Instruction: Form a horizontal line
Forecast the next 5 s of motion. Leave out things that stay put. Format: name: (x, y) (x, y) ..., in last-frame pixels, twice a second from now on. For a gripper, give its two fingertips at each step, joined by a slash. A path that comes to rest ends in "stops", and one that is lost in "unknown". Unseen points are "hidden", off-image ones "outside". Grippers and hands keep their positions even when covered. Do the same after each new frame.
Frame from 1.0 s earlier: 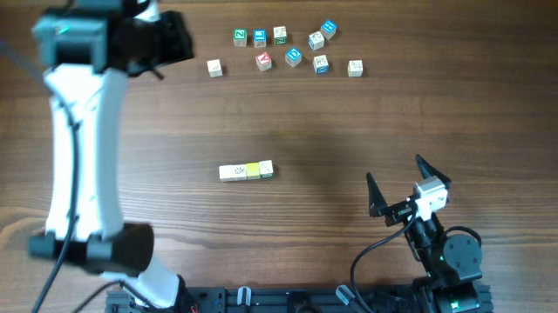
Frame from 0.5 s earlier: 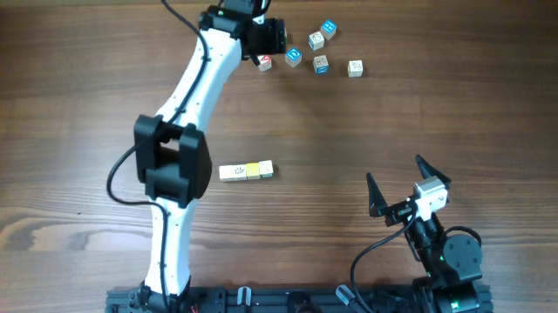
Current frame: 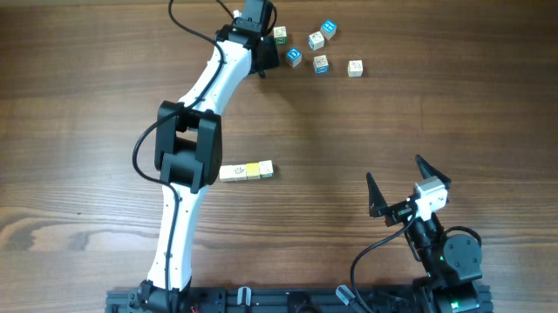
red letter A block: hidden hidden hidden hidden hidden hidden hidden (196, 183) (197, 182) (201, 179) (206, 177)
robot's left gripper: (257, 62)/(273, 58) (256, 63)/(272, 59) (253, 61)/(262, 58) (188, 132)/(198, 131) (196, 176)/(204, 173) (193, 170)/(201, 168) (168, 176)/(194, 164) (184, 179)/(194, 169) (178, 197)/(178, 197) (191, 183)/(191, 183) (195, 178)/(195, 178)

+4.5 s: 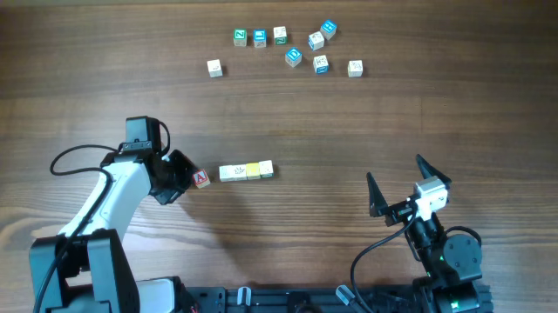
red letter A block: (201, 178) (206, 177) (210, 176) stops
robot's left gripper: (191, 182)/(191, 182) (196, 177)/(196, 177) (199, 179)/(199, 179) (202, 174)/(202, 174) (198, 169)/(198, 169) (204, 176)/(204, 175) (153, 139)/(186, 116) (151, 138)/(185, 115) (89, 118)/(135, 94) (122, 209)/(163, 189) (80, 159)/(130, 156)

